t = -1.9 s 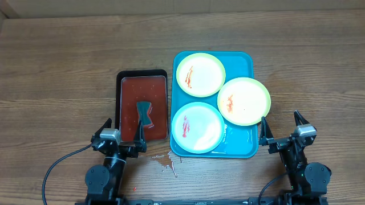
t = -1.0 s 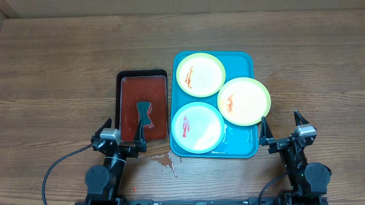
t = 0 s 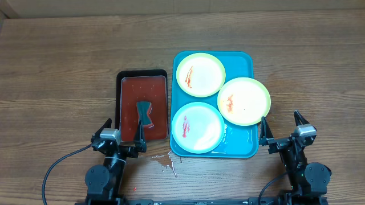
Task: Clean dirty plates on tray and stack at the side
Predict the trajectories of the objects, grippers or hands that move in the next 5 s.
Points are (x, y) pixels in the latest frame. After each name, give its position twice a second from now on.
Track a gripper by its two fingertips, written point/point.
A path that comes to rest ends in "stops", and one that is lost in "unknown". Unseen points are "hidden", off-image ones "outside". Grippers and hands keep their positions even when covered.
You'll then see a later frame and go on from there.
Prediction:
left gripper: (110, 118)/(141, 120) (110, 118)/(141, 120) (110, 118)/(141, 120) (110, 118)/(141, 120) (108, 119)/(139, 120) (104, 119)/(137, 120) (104, 119)/(137, 120) (104, 119)/(137, 120) (102, 114)/(136, 116) (107, 105)/(137, 112) (142, 92)/(144, 116)
right gripper: (263, 117)/(296, 110) (263, 117)/(296, 110) (263, 117)/(296, 110) (263, 117)/(296, 110) (263, 117)/(296, 110) (263, 117)/(296, 110) (263, 117)/(296, 110) (263, 117)/(296, 110) (262, 117)/(294, 109) (263, 117)/(285, 102) (263, 114)/(253, 91)

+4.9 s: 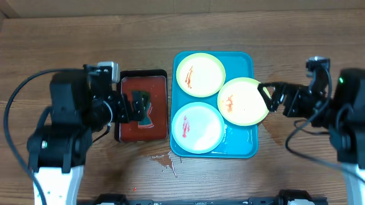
green and red sponge: (145, 114) (145, 114) (145, 114) (145, 116) (145, 117) (145, 118) (147, 120) (148, 113) (148, 114) (147, 108) (151, 89)
left gripper: (143, 93)/(144, 117) (140, 91)/(143, 110) (139, 112)/(150, 110) (139, 114)/(151, 112) (139, 115)/(152, 113) (139, 117)/(152, 114) (141, 115)/(152, 114) (141, 106)/(153, 105) (142, 112)/(154, 111) (141, 107)/(153, 105) (145, 91)/(157, 89)
right gripper: (270, 110)/(259, 86) (234, 126)/(229, 109) (231, 127)/(233, 108) (231, 127)/(233, 107) (231, 127)/(233, 107) (231, 127)/(233, 107) (232, 131)/(234, 111) (226, 134)/(226, 116) (223, 135)/(224, 118) (220, 135)/(221, 121) (220, 132)/(221, 120)

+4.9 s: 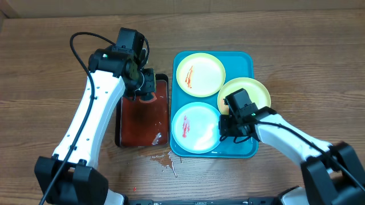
green and red sponge: (148, 89) (164, 89) (197, 108) (188, 114) (205, 112) (197, 122) (192, 116) (200, 111) (205, 122) (189, 118) (157, 112)
light blue plate: (198, 128) (202, 121) (205, 120) stops
yellow plate with red smear: (244, 101) (249, 97) (252, 96) stops
left gripper: (142, 91)/(154, 89) (159, 91)/(170, 89) (192, 108)/(203, 110) (183, 113)/(194, 114) (200, 111)/(210, 113) (192, 120)/(203, 122) (187, 115)/(197, 117) (195, 111)/(205, 113) (199, 121)/(210, 121) (183, 117)/(194, 118) (151, 112)/(162, 112)

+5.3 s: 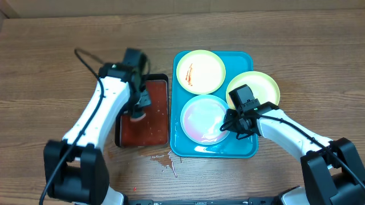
green and red sponge: (137, 109) (137, 122) stops
light blue plate: (206, 120) (209, 122) (209, 108) (177, 102) (150, 97) (146, 99) (145, 98) (146, 98) (147, 97) (151, 100) (173, 76)
left gripper: (132, 109)/(143, 108) (132, 124)/(143, 120) (127, 95)/(145, 93) (121, 70)/(134, 82) (117, 51)/(125, 74) stops
right gripper: (221, 129)/(225, 120) (222, 130)/(228, 121) (216, 120)/(222, 109) (179, 114)/(184, 106) (147, 110)/(152, 103) (138, 111)/(144, 104) (137, 111)/(143, 104) (137, 111)/(143, 103) (138, 109)/(144, 102) (143, 111)/(149, 103) (189, 83)/(189, 72)

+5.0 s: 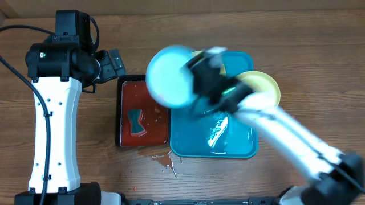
light blue plate: (173, 76) (311, 61) (306, 105) (299, 107) stops
yellow plate with red smear: (253, 95) (253, 95) (253, 95) (253, 95) (253, 95) (251, 95) (249, 95) (247, 95) (240, 104) (225, 113) (213, 121)
left gripper: (117, 51)/(125, 74) (117, 51)/(125, 74) (117, 51)/(125, 74) (117, 51)/(125, 74) (117, 51)/(125, 74) (117, 51)/(125, 74) (117, 51)/(125, 74) (117, 51)/(125, 74) (117, 51)/(125, 74) (124, 54)/(131, 78) (129, 57)/(136, 81)
right gripper: (189, 83)/(189, 72) (326, 79)/(330, 72) (318, 117)/(321, 110) (295, 111)/(302, 102) (273, 96)/(275, 87) (269, 97)/(271, 88) (265, 99)/(266, 88) (262, 100)/(265, 91) (259, 108)/(264, 99) (249, 115)/(252, 103) (241, 121)/(243, 107)

